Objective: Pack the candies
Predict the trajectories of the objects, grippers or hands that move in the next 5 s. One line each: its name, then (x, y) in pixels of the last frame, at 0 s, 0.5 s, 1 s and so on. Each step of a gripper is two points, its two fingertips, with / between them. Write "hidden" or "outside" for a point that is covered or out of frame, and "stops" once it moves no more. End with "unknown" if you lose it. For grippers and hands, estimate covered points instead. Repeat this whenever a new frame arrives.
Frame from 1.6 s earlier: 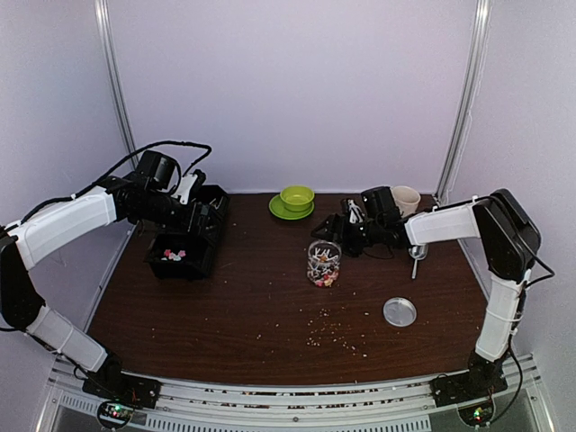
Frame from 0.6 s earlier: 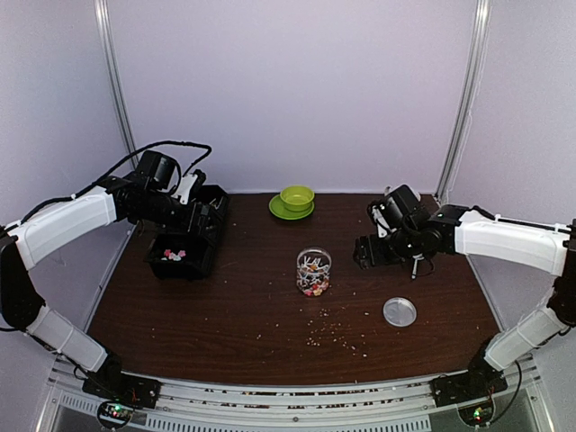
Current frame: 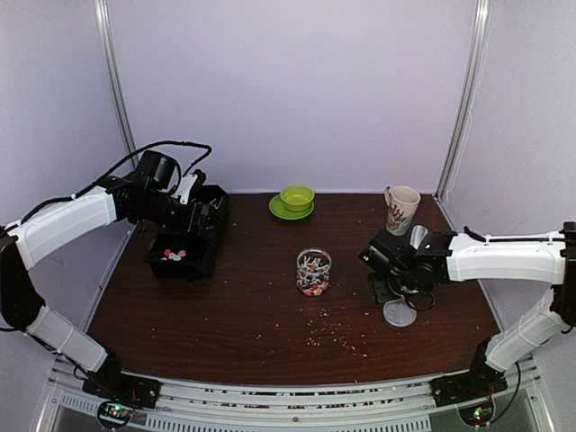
round silver jar lid: (400, 311) (400, 311) (400, 311) (400, 311) (400, 309) (390, 285) (372, 244) (286, 264) (292, 237) (323, 226) (338, 236)
robot's right gripper: (374, 289)/(398, 282) (372, 307)/(391, 301) (376, 312)/(388, 307) (379, 310)/(388, 307) (383, 308)/(384, 308) (374, 299)/(374, 299) (365, 248)/(365, 248) (283, 258)/(283, 258) (289, 225)/(289, 225) (330, 208)/(331, 208) (341, 223)/(341, 223)

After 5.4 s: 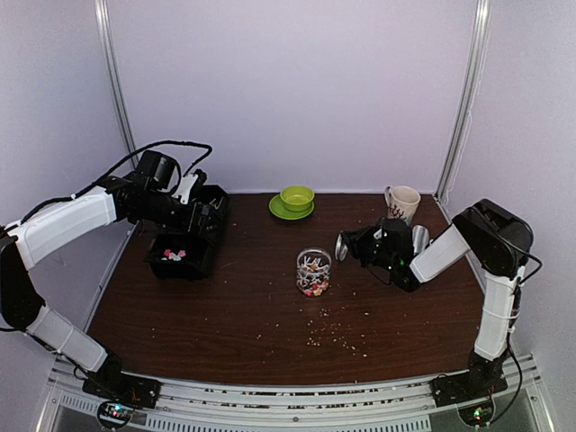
round silver jar lid: (341, 247) (339, 243) (336, 246) (332, 253) (332, 253) (332, 253) (332, 253) (332, 253) (331, 254) (333, 254) hidden
robot's right gripper: (344, 233)/(344, 234) (346, 233)/(346, 233) (346, 237)/(346, 237) (348, 247)/(350, 253) (340, 223)/(354, 237) (328, 222)/(359, 229) (321, 244)/(352, 245) (320, 255)/(350, 253) (318, 257)/(349, 254) stops

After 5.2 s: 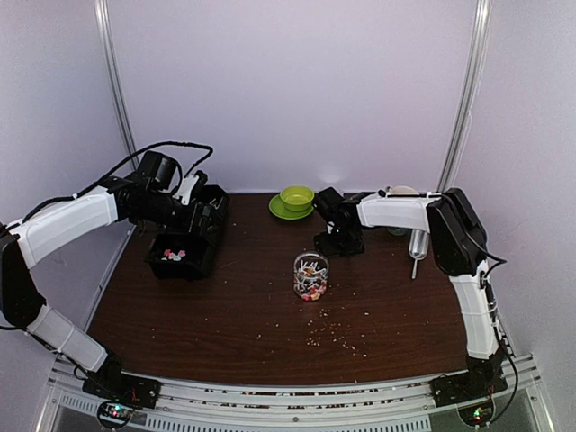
robot's left gripper: (196, 225)/(220, 229) (196, 226)/(221, 229) (197, 226)/(221, 229) (199, 225)/(223, 229) (206, 224)/(229, 228) (209, 225)/(231, 229) (206, 222)/(230, 227) (202, 222)/(228, 227) (201, 222)/(227, 227) stops
robot's right gripper: (322, 256)/(349, 251) (335, 210)/(367, 210) (327, 188)/(357, 192) (336, 188)/(354, 200) (334, 171)/(345, 184) (329, 188)/(343, 202) (344, 176)/(373, 189) (389, 244)/(420, 255) (402, 264)/(428, 273) (402, 258)/(424, 264) (404, 261)/(422, 264)

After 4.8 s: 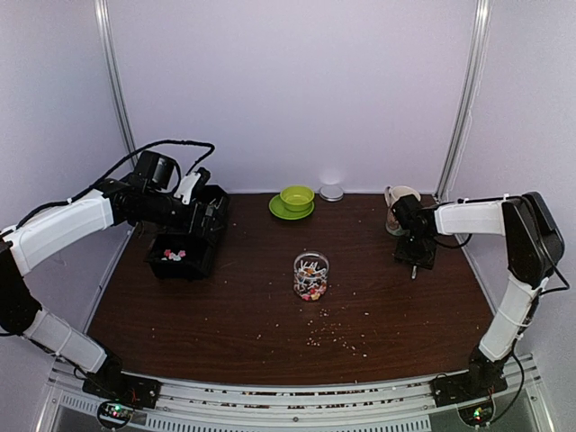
metal scoop: (418, 247) (418, 247) (418, 247) (415, 247) (412, 247) (352, 210) (290, 235) (266, 278) (257, 300) (254, 311) (254, 316)
robot's left gripper: (199, 223)/(226, 228) (196, 221)/(223, 226) (196, 221)/(223, 226) (196, 221)/(223, 226) (196, 221)/(223, 226) (200, 207)/(223, 214) (211, 200)/(222, 223) (218, 218)/(211, 260) (227, 257)/(206, 303) (228, 267)/(211, 301) (233, 283)/(222, 302)
robot's right gripper: (403, 259)/(422, 264) (406, 266)/(423, 272) (406, 267)/(416, 273) (405, 270)/(408, 272) (403, 272)/(406, 273) (359, 249)/(361, 248) (316, 277)/(317, 275) (301, 322)/(300, 319) (298, 337)/(297, 335) (296, 348)/(295, 347) (296, 351)/(295, 349)

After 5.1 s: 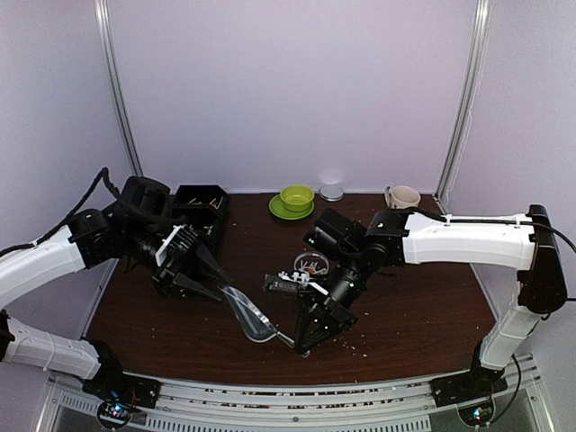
metal scoop: (254, 317) (255, 321) (263, 323) (271, 307) (278, 286) (283, 261) (288, 233) (292, 205) (296, 201) (297, 204) (300, 210)
robot's left gripper: (232, 285)/(222, 302) (228, 294)/(224, 300) (233, 300)/(230, 304) (238, 306)/(238, 307) (253, 280)/(253, 280) (257, 229)/(257, 229) (262, 183)/(262, 183) (262, 184)/(262, 184) (265, 186)/(265, 186) (267, 189)/(267, 189) (268, 191)/(268, 191)
robot's right gripper: (296, 351)/(295, 350) (299, 353)/(298, 352) (304, 351)/(303, 350) (306, 328)/(304, 324) (313, 297)/(313, 284) (329, 264)/(337, 242) (321, 257)/(331, 235) (326, 235)/(339, 215) (327, 224)/(333, 214) (324, 224)/(328, 217) (325, 230)/(327, 227)

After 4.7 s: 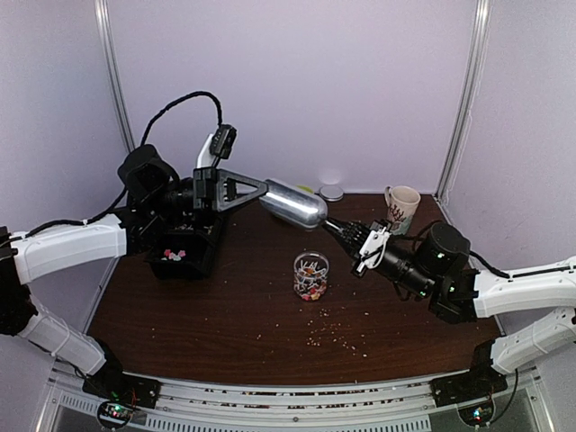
metal scoop: (298, 205) (301, 214) (295, 212) (293, 202) (294, 207) (294, 207) (294, 207) (301, 191) (316, 153) (336, 144) (342, 165)
robot's left gripper: (268, 189)/(267, 189) (269, 197)/(268, 197) (266, 196)/(265, 196) (262, 187)/(262, 187) (262, 191)/(262, 191) (262, 193)/(262, 192) (263, 193)/(263, 192) (263, 190)/(263, 190) (255, 196)/(254, 188) (209, 211)/(234, 216) (189, 221)/(218, 230)
robot's right gripper: (323, 227)/(326, 222) (329, 235)/(330, 232) (328, 236)/(338, 217) (318, 240)/(327, 224) (325, 229)/(334, 212) (323, 232)/(329, 220) (320, 230)/(325, 219) (320, 225)/(322, 221) (337, 179)/(339, 176) (343, 150)/(346, 150) (347, 174)/(349, 174)

